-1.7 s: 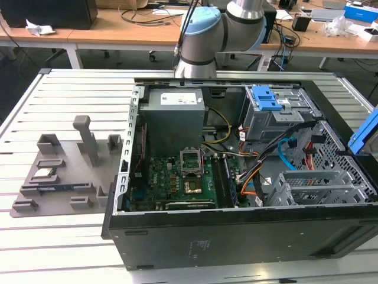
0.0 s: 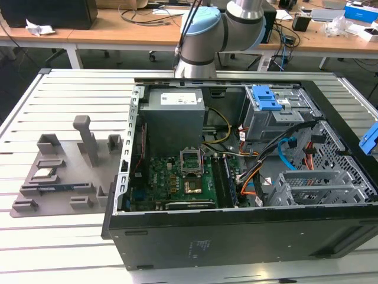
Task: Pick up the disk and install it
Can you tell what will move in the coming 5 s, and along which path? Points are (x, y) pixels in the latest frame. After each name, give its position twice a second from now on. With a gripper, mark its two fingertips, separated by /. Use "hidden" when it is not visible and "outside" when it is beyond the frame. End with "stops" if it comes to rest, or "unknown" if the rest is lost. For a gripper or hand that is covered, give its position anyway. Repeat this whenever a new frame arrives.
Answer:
hard disk in blue caddy: (371, 141) (369, 137) (367, 133) (365, 131) (364, 129) (363, 127) (362, 126) (362, 123) (363, 120) (364, 117) (368, 111)
gripper: outside outside outside outside outside outside outside outside outside (372, 89)/outside (363, 90)/(375, 102)

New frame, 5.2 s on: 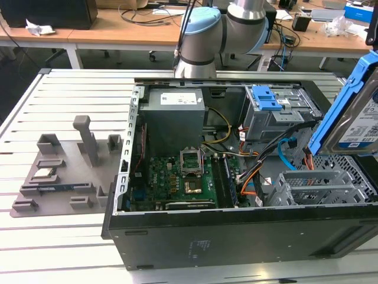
hard disk in blue caddy: (370, 109) (369, 109) (368, 110) (365, 115) (362, 120) (360, 124) (358, 126) (357, 129) (355, 130) (353, 132) (350, 134)
gripper: (362, 91)/(374, 103) (360, 89)/(371, 101) (359, 91)/(369, 104) (358, 99)/(368, 113) (355, 104)/(366, 118) (352, 108)/(362, 122) (350, 110)/(360, 124) (349, 112)/(359, 125) (346, 114)/(355, 128) (343, 116)/(353, 129) (343, 116)/(352, 129)

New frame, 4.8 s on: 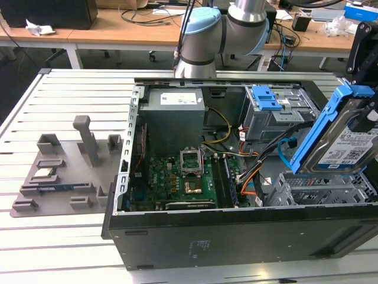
hard disk in blue caddy: (351, 133) (349, 135) (347, 137) (344, 140) (341, 143) (338, 147) (335, 151) (332, 154) (328, 160) (326, 162) (323, 167)
gripper: (343, 116)/(353, 129) (343, 116)/(352, 130) (340, 118)/(349, 132) (337, 122)/(346, 136) (336, 125)/(345, 139) (332, 132)/(340, 146) (330, 135)/(339, 148) (328, 139)/(336, 152) (324, 145)/(331, 158) (321, 149)/(328, 163) (321, 149)/(328, 163)

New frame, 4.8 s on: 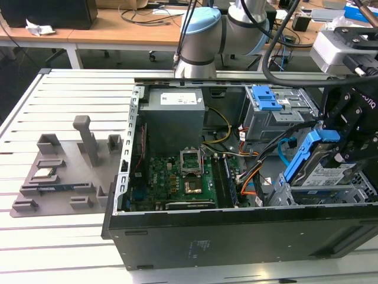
hard disk in blue caddy: (325, 164) (321, 171) (317, 178) (312, 185) (311, 188) stops
gripper: (321, 149)/(328, 163) (321, 149)/(328, 163) (320, 147)/(329, 164) (323, 154)/(325, 158) (324, 156)/(324, 156) (324, 156)/(325, 156) (330, 149)/(330, 150) (328, 142)/(328, 142) (324, 134)/(324, 134) (320, 132)/(320, 132) (318, 129)/(322, 135)

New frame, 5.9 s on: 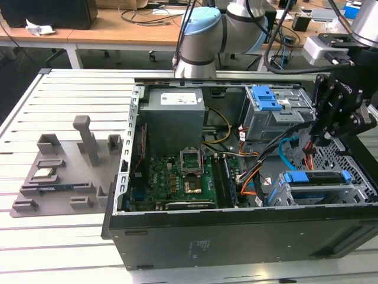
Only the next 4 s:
gripper: (315, 133)/(321, 143) (314, 135)/(320, 145) (316, 138)/(318, 143) (315, 139)/(318, 143) (314, 138)/(318, 145) (316, 137)/(320, 143) (319, 138)/(323, 144) stops

